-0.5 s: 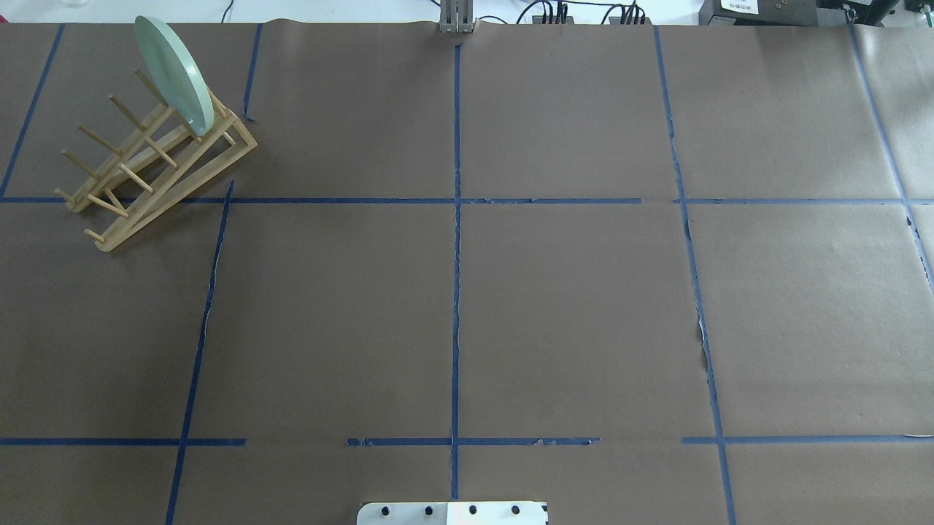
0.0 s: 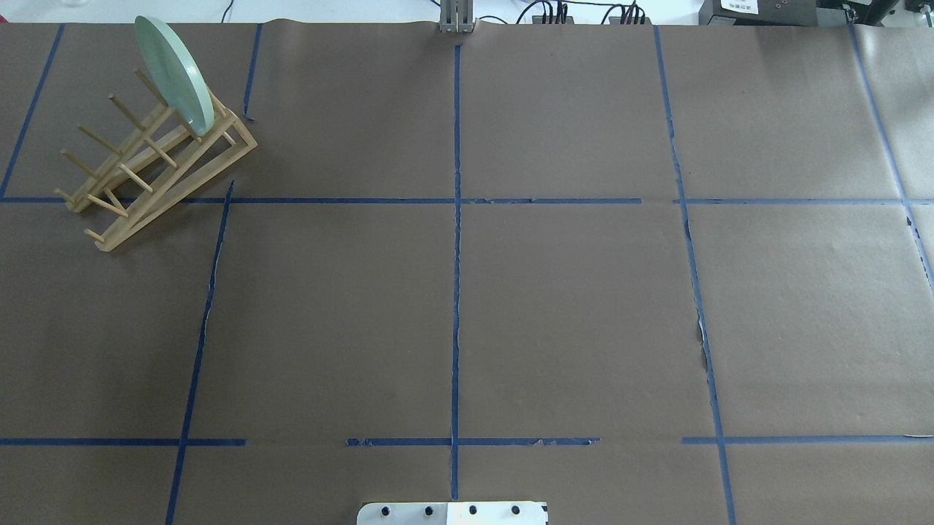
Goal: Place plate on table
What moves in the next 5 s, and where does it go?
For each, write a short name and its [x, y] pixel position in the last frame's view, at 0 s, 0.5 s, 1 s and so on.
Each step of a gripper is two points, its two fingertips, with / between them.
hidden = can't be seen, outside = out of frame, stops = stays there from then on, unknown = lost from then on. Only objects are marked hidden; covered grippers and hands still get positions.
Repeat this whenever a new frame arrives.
pale green plate: [174, 74] [174, 74] [174, 74] [174, 74] [174, 74] [173, 74] [170, 68] [182, 46] [214, 7] [290, 76] [316, 211]
robot's left gripper: outside outside outside [50, 42]/outside [132, 45]/outside [151, 33]/[157, 2] [157, 20]/[158, 14] outside outside [314, 8]/[315, 6] [357, 200]/[358, 200]

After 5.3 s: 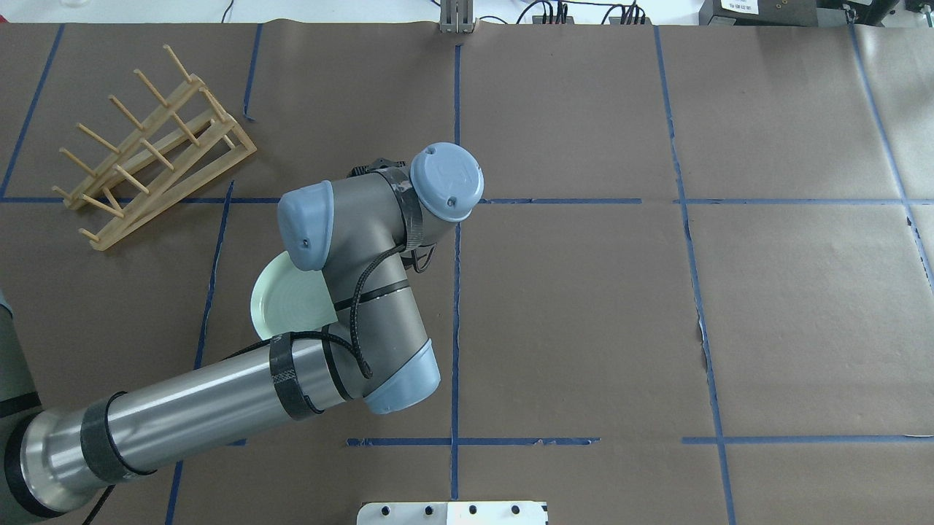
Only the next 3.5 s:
pale green plate: [309, 302] [319, 307] [328, 313] stops
robot's left gripper: [367, 274]/[368, 274] [381, 285]/[385, 284] [333, 220]/[377, 213] [112, 84]/[176, 91] outside outside outside outside

